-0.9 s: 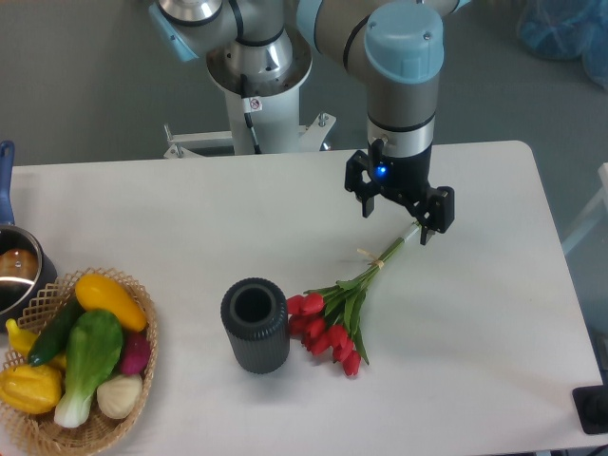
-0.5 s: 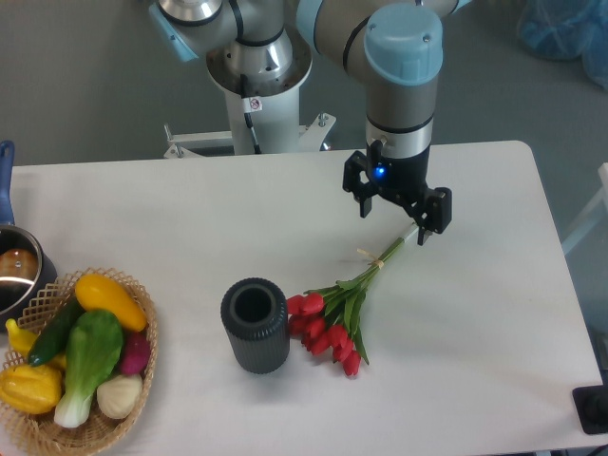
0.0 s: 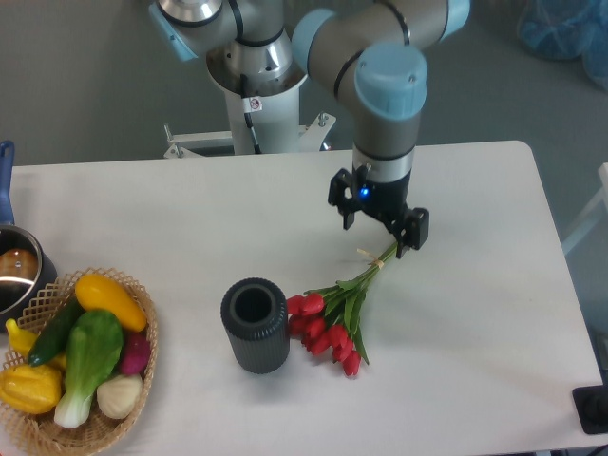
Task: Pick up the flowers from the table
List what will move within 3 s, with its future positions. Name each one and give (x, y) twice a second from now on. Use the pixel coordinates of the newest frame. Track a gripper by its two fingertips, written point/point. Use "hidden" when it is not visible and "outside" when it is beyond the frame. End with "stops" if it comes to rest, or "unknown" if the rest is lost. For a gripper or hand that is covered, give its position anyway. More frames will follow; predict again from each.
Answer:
bunch of red tulips: (349, 299) (349, 299) (349, 299) (349, 299) (354, 293) (360, 288) (364, 283)
gripper: (396, 250)/(348, 223) (372, 283)/(330, 254) (370, 293)/(329, 265) (370, 310)/(329, 283) (353, 310)/(333, 297) (346, 299)/(345, 299) (367, 277)/(367, 277)

